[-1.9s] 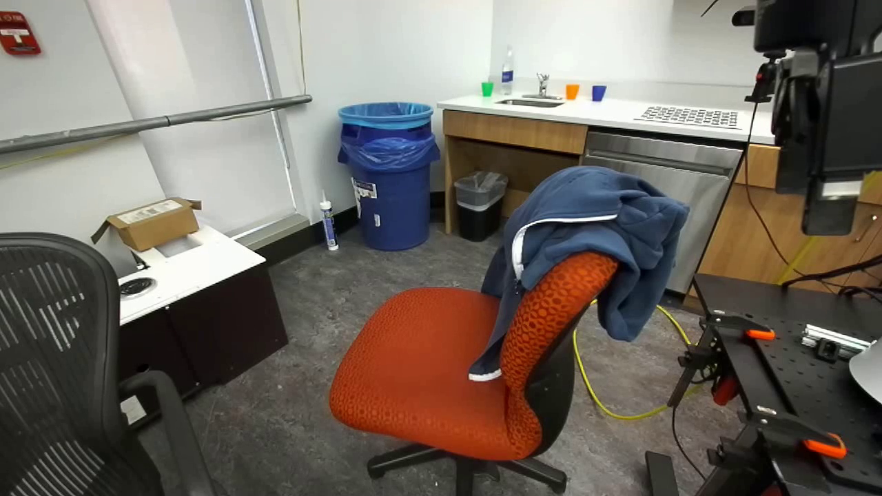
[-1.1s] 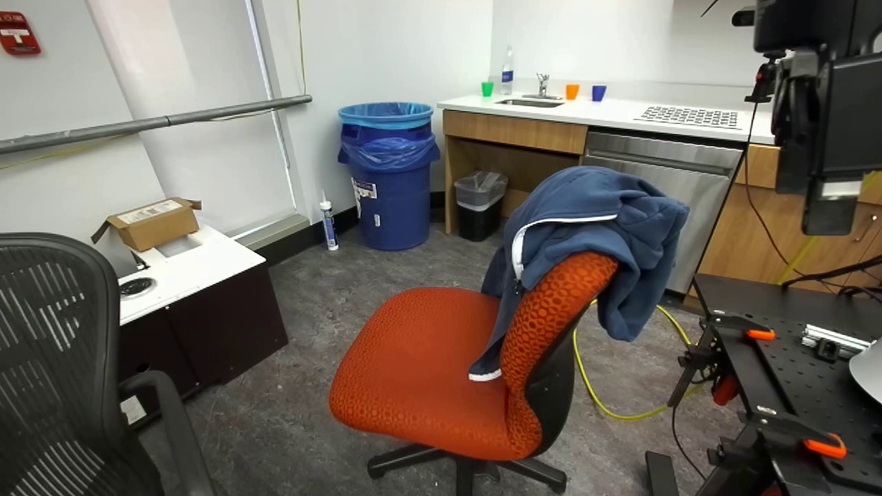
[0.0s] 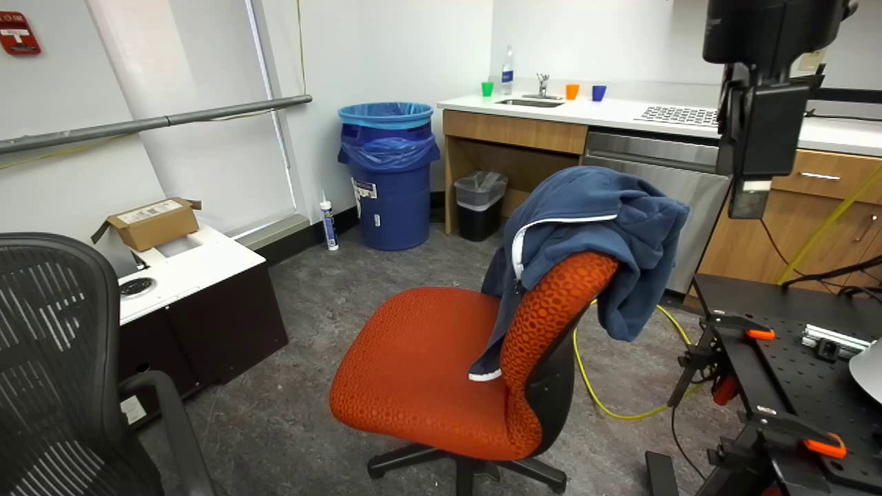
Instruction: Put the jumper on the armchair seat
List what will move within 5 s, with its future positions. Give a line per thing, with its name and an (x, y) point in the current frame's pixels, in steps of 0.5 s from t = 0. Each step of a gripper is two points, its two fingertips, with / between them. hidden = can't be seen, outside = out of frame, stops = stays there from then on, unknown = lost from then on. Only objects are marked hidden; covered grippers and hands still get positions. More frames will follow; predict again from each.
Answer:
blue hooded jumper: (584, 245) (584, 245) (584, 245) (584, 245) (584, 245) (584, 245) (584, 245) (584, 245) (584, 246) (586, 238) (588, 222)
gripper: (727, 171)/(740, 213) (661, 129)/(663, 162) (630, 102)/(621, 124) (618, 106)/(603, 124) (604, 132)/(587, 153) (613, 141)/(598, 164) (637, 155)/(626, 180) (629, 162)/(622, 187) (604, 175)/(597, 200) (592, 184)/(588, 198) (586, 147)/(585, 150)

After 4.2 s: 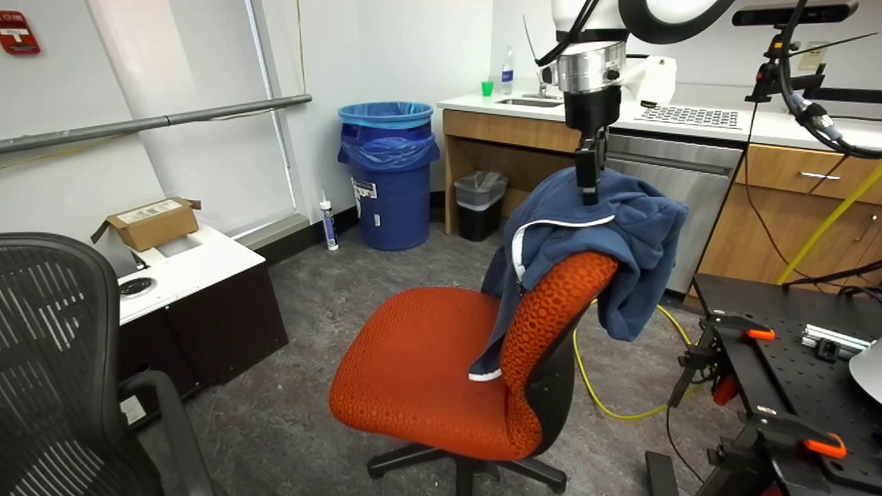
blue hooded jumper: (584, 247) (586, 231) (588, 216) (585, 178) (554, 163) (517, 175) (483, 200) (482, 233) (485, 262) (489, 290) (493, 317)
gripper: (597, 181)/(591, 202) (589, 181)/(586, 188) (587, 103)/(586, 105) (572, 11)/(570, 10) outside outside outside outside (494, 40)/(490, 41) (543, 59)/(527, 62) (598, 59)/(583, 65)

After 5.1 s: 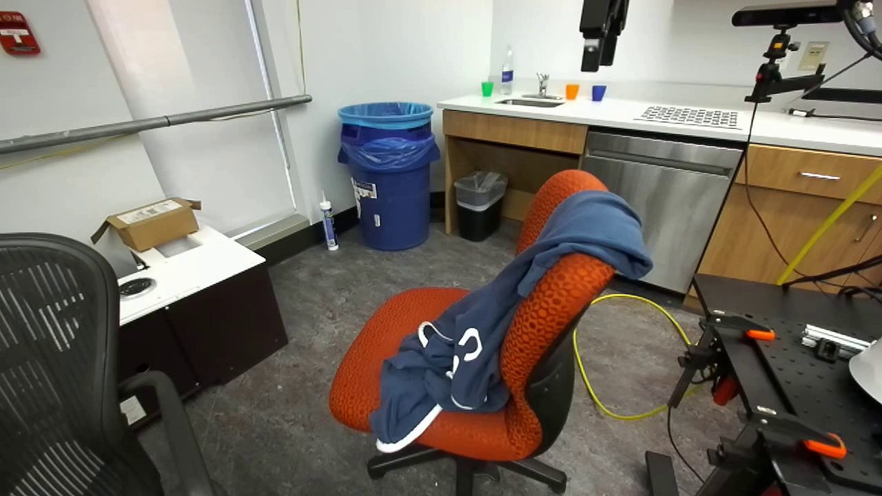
blue hooded jumper: (493, 321) (493, 321) (493, 321) (493, 321) (493, 321) (493, 321) (495, 319) (490, 306) (460, 302) (451, 312) (448, 333)
gripper: (605, 64)/(591, 71) (630, 112)/(620, 127) (632, 139)/(622, 156) (640, 159)/(630, 178) (625, 174)/(617, 194) (606, 191)/(599, 209) (592, 197)/(590, 204) (550, 156)/(549, 157) (486, 114)/(484, 115) (459, 139)/(457, 140) (464, 145)/(459, 148)

